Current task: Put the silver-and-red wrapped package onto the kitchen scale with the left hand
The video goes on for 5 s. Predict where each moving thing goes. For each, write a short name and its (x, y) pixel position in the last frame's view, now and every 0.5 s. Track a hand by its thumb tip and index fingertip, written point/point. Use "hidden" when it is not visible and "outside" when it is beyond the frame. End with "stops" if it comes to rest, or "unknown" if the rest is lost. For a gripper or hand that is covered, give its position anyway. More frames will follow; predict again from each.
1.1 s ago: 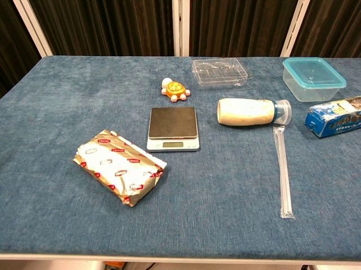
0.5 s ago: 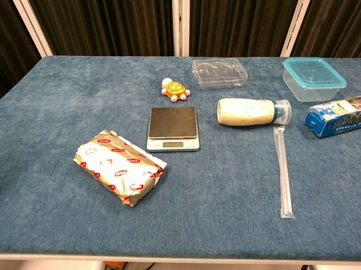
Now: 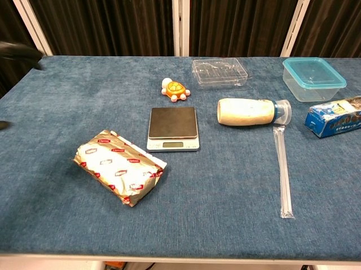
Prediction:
white-and-black robot hand: (10, 124)/(41, 69) (101, 136)/(125, 107) (136, 143)/(157, 130) (138, 140)/(159, 137) (135, 142)/(157, 143) (133, 140)/(153, 141) (130, 142)/(149, 146) (133, 140)/(152, 143) (133, 142)/(152, 146) (128, 137)/(149, 131) (121, 125)/(145, 106)

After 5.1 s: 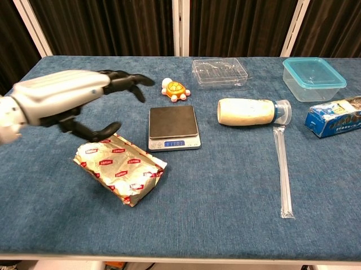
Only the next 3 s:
silver-and-red foil package: (120, 167) (120, 167) (119, 167) (117, 163) (120, 133) (148, 101) (161, 116)
white-and-black robot hand: (120, 123)/(144, 101) (67, 176)/(111, 122) (80, 185)/(127, 132) (90, 182)/(123, 143) (102, 149)/(117, 115) (133, 118)/(142, 85) (144, 127)/(157, 98)

